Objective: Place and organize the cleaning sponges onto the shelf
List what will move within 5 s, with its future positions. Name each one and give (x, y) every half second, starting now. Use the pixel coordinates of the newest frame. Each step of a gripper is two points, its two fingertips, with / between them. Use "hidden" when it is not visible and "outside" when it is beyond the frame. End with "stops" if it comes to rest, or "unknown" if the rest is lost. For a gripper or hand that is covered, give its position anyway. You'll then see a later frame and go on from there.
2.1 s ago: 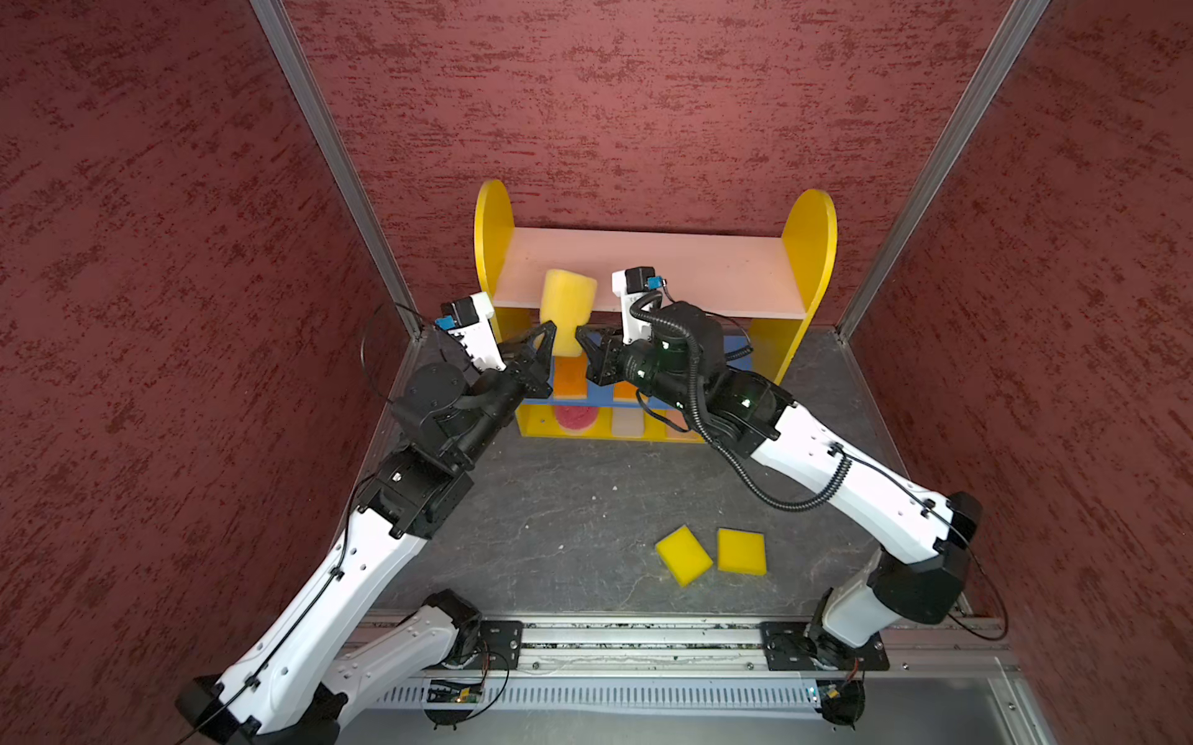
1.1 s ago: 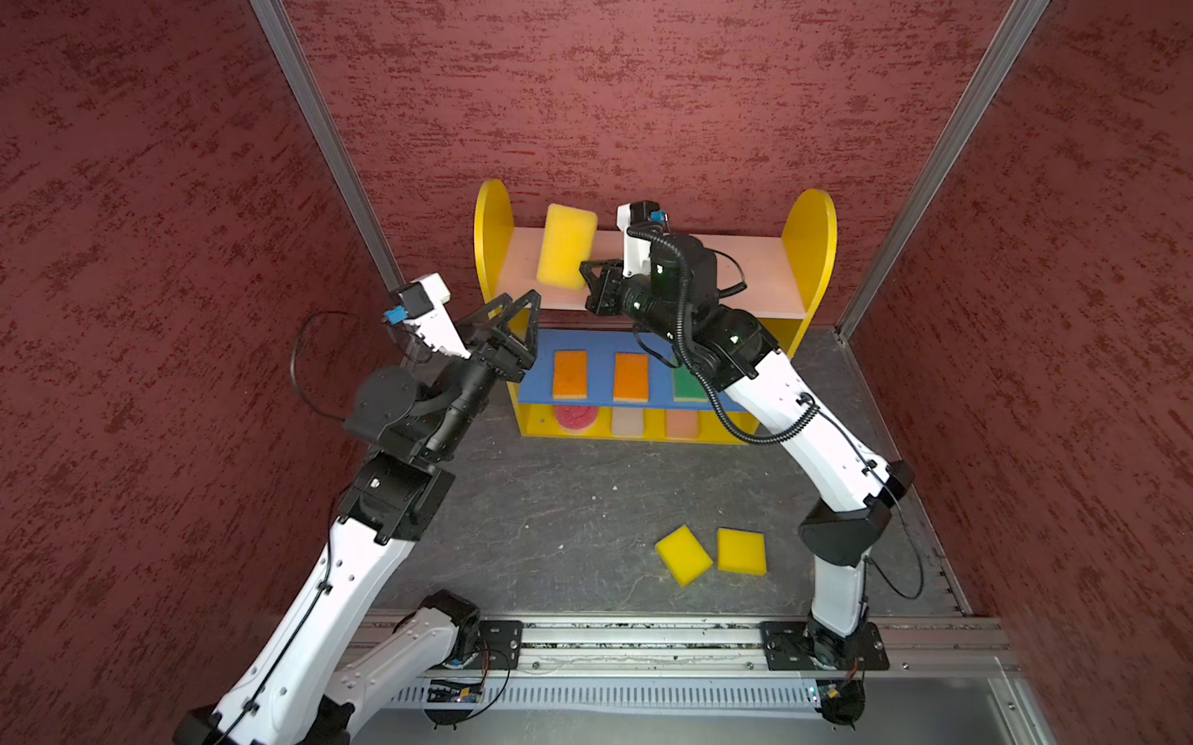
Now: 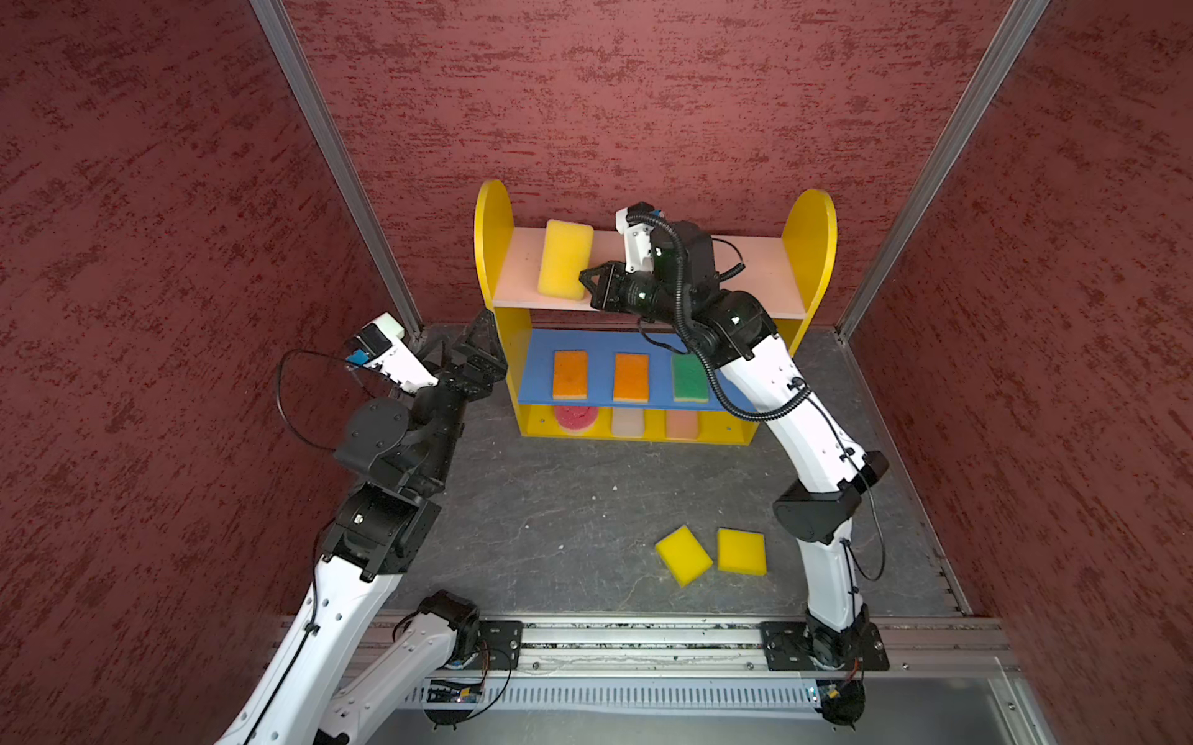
robot's left gripper: (448, 331)/(489, 312) (450, 336)/(489, 315) (458, 336)/(496, 316) (477, 334)/(515, 314) (498, 318)/(535, 302) (508, 306)/(544, 291) (512, 306)/(547, 292) (517, 287)/(553, 274) (522, 277)/(559, 263) (527, 273)/(562, 258) (539, 273)/(570, 260)

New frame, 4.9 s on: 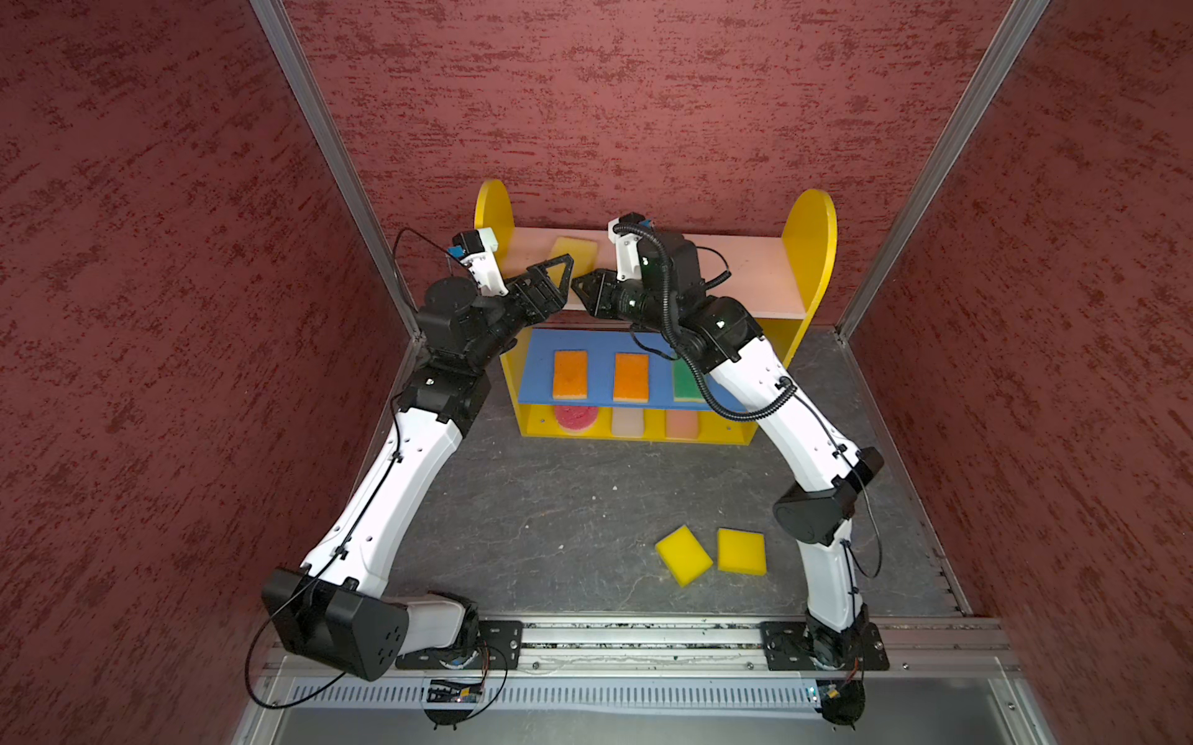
robot's left gripper: (536, 272)/(568, 259) (538, 282)/(567, 268) (523, 285)/(551, 270) (519, 283)/(546, 268) (526, 286)/(553, 269) (531, 278)/(558, 261) (533, 277)/(560, 261) (533, 276)/(560, 260) (496, 275)/(525, 265) (530, 342)/(558, 336) (562, 448)/(591, 451)
robot's right gripper: (576, 281)/(585, 282) (580, 280)/(581, 280) (583, 283)/(583, 283) (587, 284)/(587, 284) (587, 290)/(596, 290) (599, 279)/(612, 281) (587, 266)/(601, 269) (587, 266)/(601, 269) (614, 272)/(629, 275) (659, 345)/(671, 344) (647, 459)/(660, 456)

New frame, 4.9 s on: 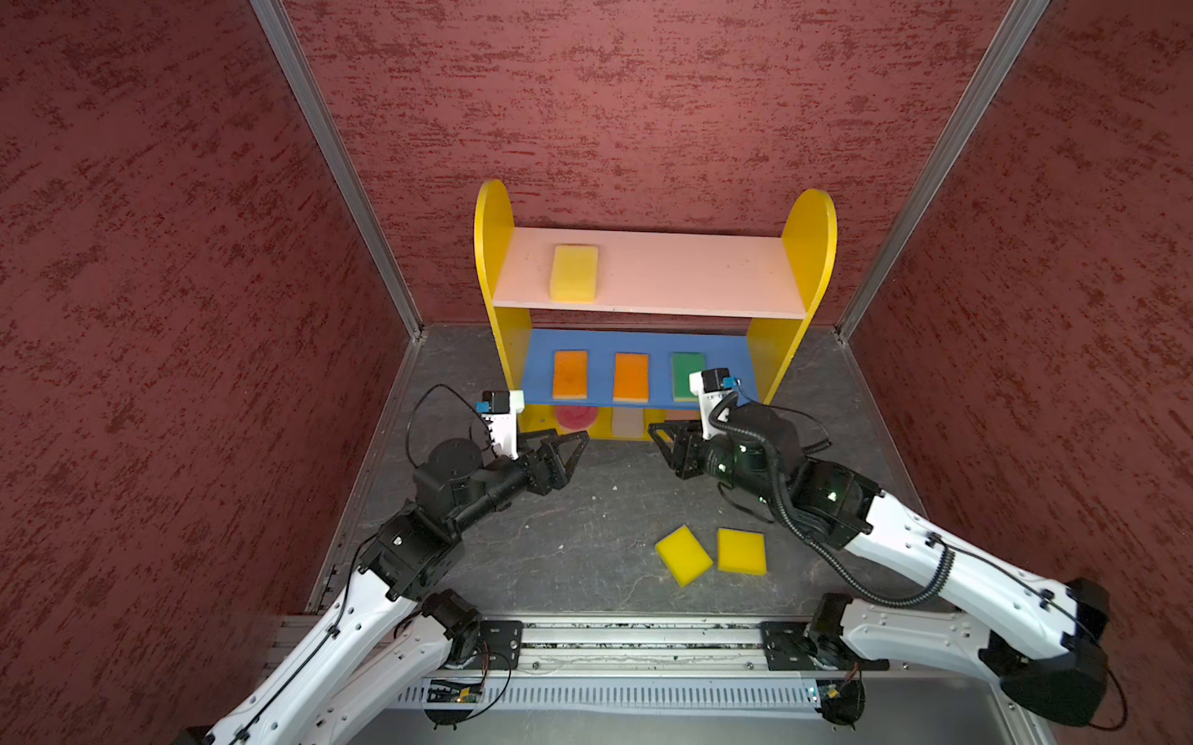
bright yellow sponge: (684, 555) (684, 555) (684, 555) (677, 551) (656, 527) (649, 466) (658, 382) (653, 337) (647, 292) (647, 272) (647, 275)
robot's left gripper: (558, 432)/(587, 435) (586, 500)/(620, 508) (590, 521)/(626, 529) (597, 519)/(633, 526) (601, 489)/(637, 495) (578, 437)/(616, 444) (552, 396)/(595, 405) (549, 397)/(593, 403) (554, 397)/(597, 401) (577, 359)/(613, 366) (599, 313)/(636, 323)
robot's right gripper: (647, 431)/(661, 428) (673, 530)/(687, 530) (688, 542)/(707, 543) (685, 544)/(692, 544) (668, 520)/(668, 520) (663, 456)/(663, 456) (677, 371)/(677, 371) (676, 268)/(676, 268) (668, 260)/(668, 260) stops

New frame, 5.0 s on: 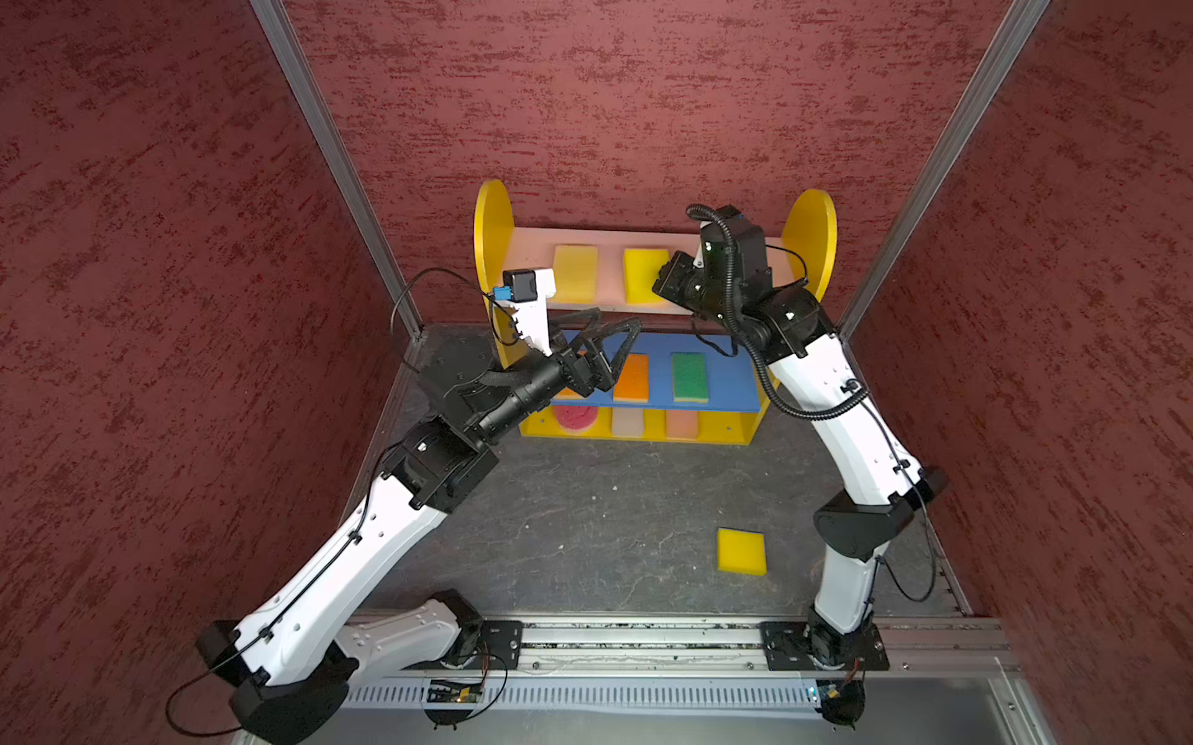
robot's left gripper: (601, 311)/(638, 322) (635, 281)/(679, 300) (621, 206)/(673, 226) (608, 250)/(652, 256) (621, 271)/(653, 268) (632, 282)/(662, 278) (632, 283)/(663, 278) (626, 280)/(658, 274) (624, 278)/(656, 273) (604, 292)/(637, 289) (570, 344)/(600, 346)
robot's right gripper: (665, 269)/(665, 269) (669, 269)/(673, 272) (671, 267)/(679, 271) (669, 263)/(683, 271) (673, 264)/(682, 270) (668, 267)/(677, 273) (664, 270)/(673, 275) (667, 274)/(676, 280) (669, 273)/(681, 281) (684, 280)/(698, 288) (727, 362)/(738, 367)

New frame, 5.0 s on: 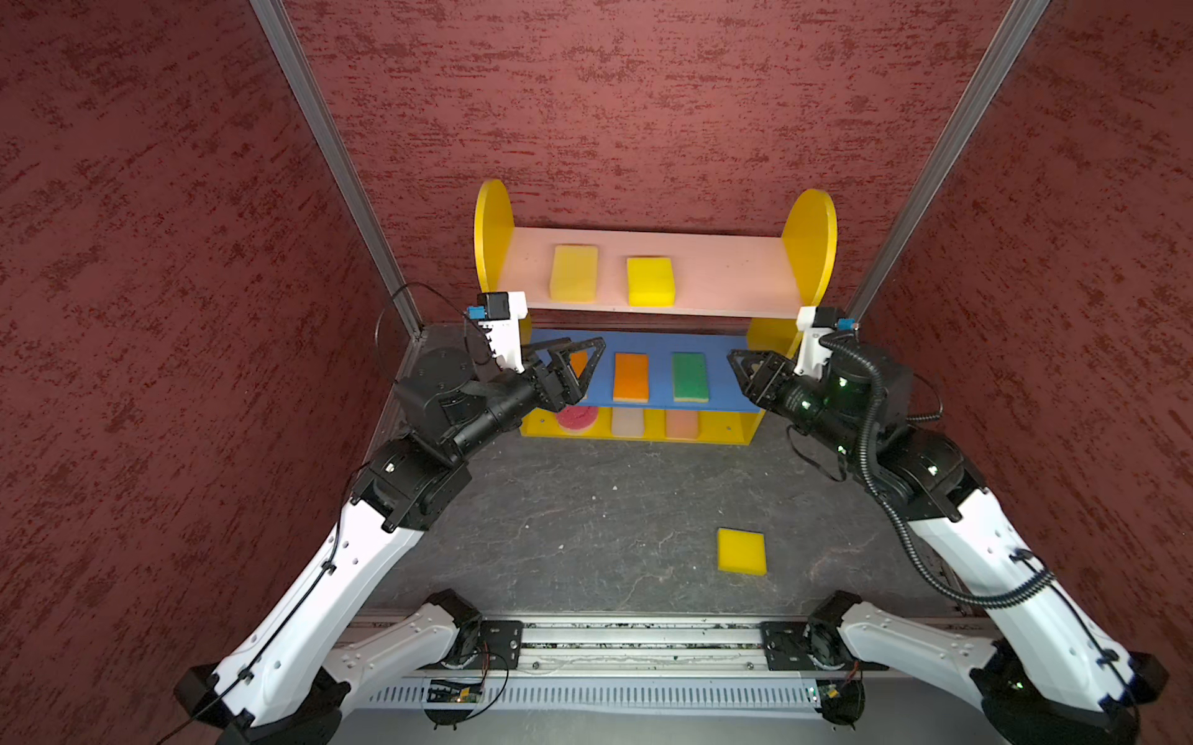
bright yellow sponge: (742, 551) (742, 551) (741, 551) (699, 535) (669, 522) (667, 514) (666, 501) stops
robot's left gripper: (571, 340)/(602, 342) (565, 434)/(592, 434) (598, 522)/(627, 527) (623, 515)/(654, 524) (623, 503)/(657, 512) (640, 489)/(669, 496) (644, 495)/(670, 500) (639, 487)/(666, 492) (633, 483)/(657, 486) (639, 496)/(663, 500) (635, 500)/(659, 504)
robot's right gripper: (727, 355)/(739, 361) (738, 464)/(753, 471) (765, 545)/(780, 555) (723, 543)/(737, 551) (686, 508)/(699, 514) (695, 552)/(708, 558) (667, 528)/(681, 535) (682, 503)/(694, 510) (668, 509)/(680, 515) stops

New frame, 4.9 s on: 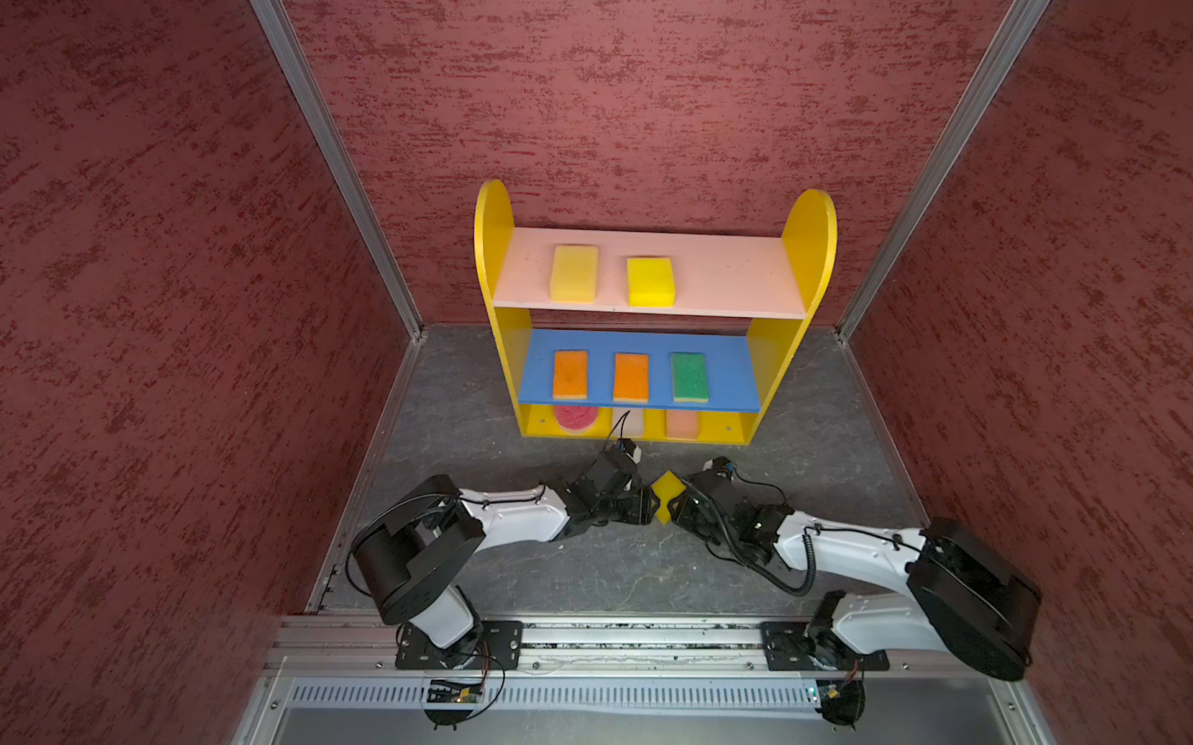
bright yellow sponge: (669, 495) (669, 495) (669, 469) (697, 409) (724, 324) (743, 265) (739, 266) (726, 274) stops
robot's left gripper: (635, 501)/(659, 504) (631, 486)/(656, 489) (601, 462)/(627, 462) (576, 448)/(604, 447) (575, 451)/(602, 450) (575, 454)/(603, 454) (575, 457)/(603, 456) (578, 458)/(606, 457) (586, 424)/(614, 422) (600, 381)/(631, 386) (610, 357)/(641, 364)
robot's right gripper: (668, 505)/(681, 513) (677, 503)/(682, 506) (683, 476)/(683, 476) (716, 415)/(716, 415) (743, 328)/(743, 328) (765, 266)/(765, 266) (763, 267)/(763, 267) (746, 277)/(746, 277) (746, 277)/(749, 278) (745, 270)/(755, 274) (722, 296)/(736, 298)

